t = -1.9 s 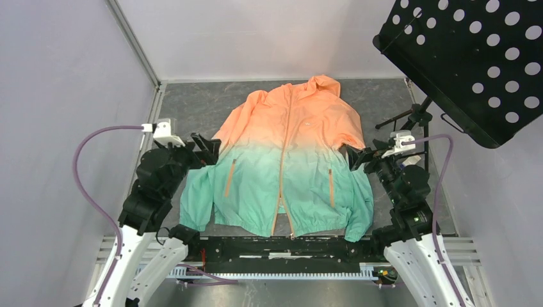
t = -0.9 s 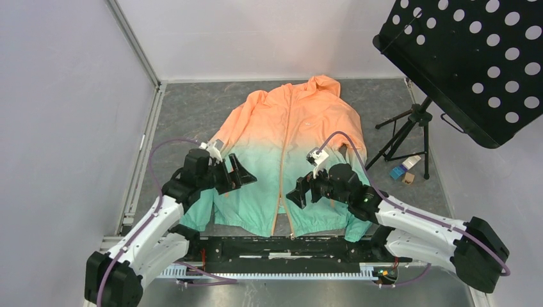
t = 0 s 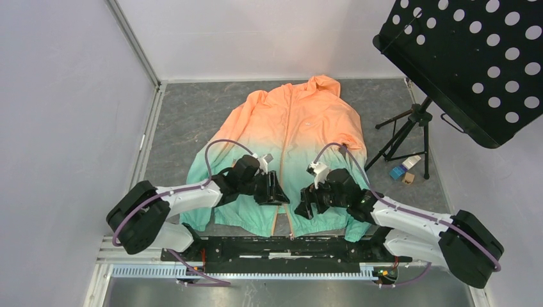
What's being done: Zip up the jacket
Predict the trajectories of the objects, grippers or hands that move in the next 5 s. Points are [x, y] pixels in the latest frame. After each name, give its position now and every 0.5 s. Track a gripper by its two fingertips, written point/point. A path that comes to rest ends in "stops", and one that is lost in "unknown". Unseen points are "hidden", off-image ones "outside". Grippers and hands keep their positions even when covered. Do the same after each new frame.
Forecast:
robot's left gripper: [282, 203]/[289, 201] [264, 199]/[276, 195] [261, 202]/[275, 195] [274, 203]/[281, 198] [279, 198]/[288, 190] [291, 197]/[296, 190] [293, 203]/[295, 200] [295, 198]/[295, 198] stops
robot's right gripper: [295, 211]/[308, 200] [286, 205]/[300, 192] [294, 199]/[294, 199] [295, 200]/[295, 200] [296, 199]/[296, 199] [297, 197]/[297, 197] [298, 196]/[298, 196] [301, 200]/[311, 193] [293, 207]/[305, 198] [290, 207]/[297, 204] [288, 206]/[295, 203]

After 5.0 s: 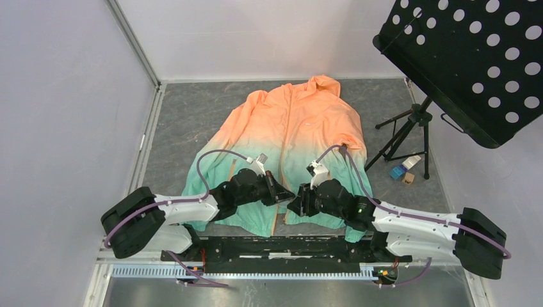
robot's left gripper: [294, 195]/[294, 195] [294, 195]/[294, 195] [285, 197]/[293, 194] [282, 206]/[292, 208] [288, 210]/[292, 211] [291, 211]/[291, 211] [294, 210]/[294, 210] [295, 212]/[295, 212] [294, 212]/[296, 213] [283, 201]/[293, 204] [289, 208]/[299, 210]
robot's right gripper: [288, 205]/[295, 203] [290, 204]/[290, 204] [292, 203]/[292, 203] [290, 200]/[290, 200] [292, 196]/[292, 196] [293, 196]/[297, 196] [295, 201]/[307, 202] [293, 202]/[301, 205] stops

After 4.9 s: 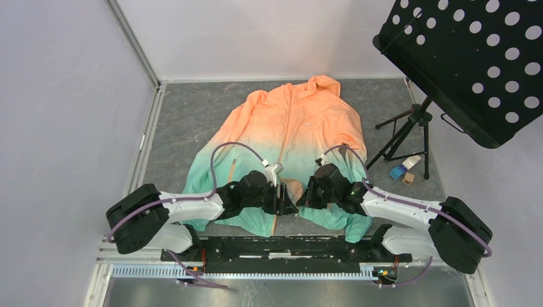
robot's left gripper: [288, 209]/[297, 211] [296, 210]/[303, 211] [297, 210]/[297, 210] [295, 212]/[295, 212] [300, 208]/[300, 208] [299, 209]/[299, 209] [298, 210]/[298, 210] [296, 211]/[296, 211] [285, 212]/[293, 215] [266, 218]/[275, 217] [263, 219]/[271, 219]

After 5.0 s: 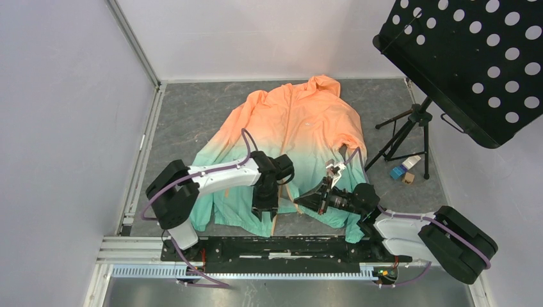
robot's left gripper: [262, 220]/[271, 220] [262, 223]/[274, 223] [260, 226]/[269, 226] [265, 226]/[266, 226] [268, 208]/[268, 208] [271, 187]/[271, 187] [271, 183]/[271, 183] stops
robot's right gripper: [294, 200]/[294, 200] [295, 196]/[295, 196] [296, 196]/[296, 196] [296, 197]/[296, 197] [299, 192]/[299, 192] [293, 190]/[293, 190] [286, 185]/[286, 185] [281, 180]/[281, 180] [280, 178]/[280, 178] stops

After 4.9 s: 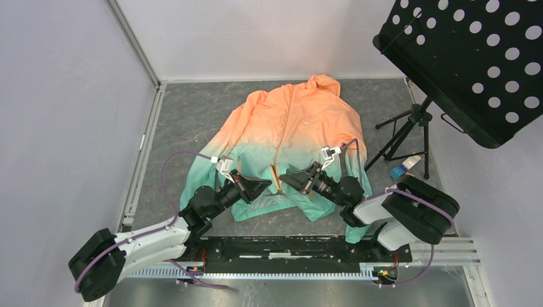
robot's left gripper: [271, 180]/[271, 180] [271, 180]/[271, 180] [272, 179]/[272, 179] [274, 180]/[274, 180] [273, 183]/[273, 183] [277, 188]/[277, 188] [266, 186]/[275, 189] [257, 183]/[272, 188] [266, 187]/[278, 196] [272, 185]/[284, 194] [271, 184]/[283, 193]
robot's right gripper: [279, 176]/[279, 176] [280, 174]/[280, 174] [280, 168]/[280, 168] [278, 162]/[278, 162] [274, 165]/[274, 165] [275, 168]/[275, 168] [279, 169]/[279, 169] stops

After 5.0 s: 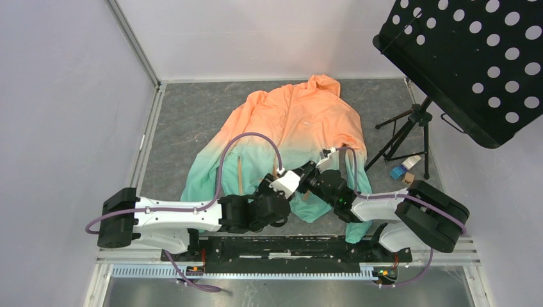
robot's left gripper: [271, 184]/[282, 193] [272, 185]/[281, 192] [271, 186]/[282, 195] [277, 190]/[277, 190] [282, 197]/[282, 197] [286, 202]/[286, 202] [291, 210]/[291, 210] [285, 228]/[285, 228] [283, 228]/[283, 228] [280, 226]/[280, 226] [279, 226]/[279, 226]
robot's right gripper: [279, 173]/[279, 173] [279, 173]/[279, 173] [278, 173]/[278, 173] [277, 173]/[277, 173] [274, 176]/[274, 176] [277, 180]/[277, 180] [290, 187]/[290, 187] [299, 182]/[306, 185] [301, 180]/[316, 162] [294, 211]/[291, 189] [289, 235]/[281, 222]

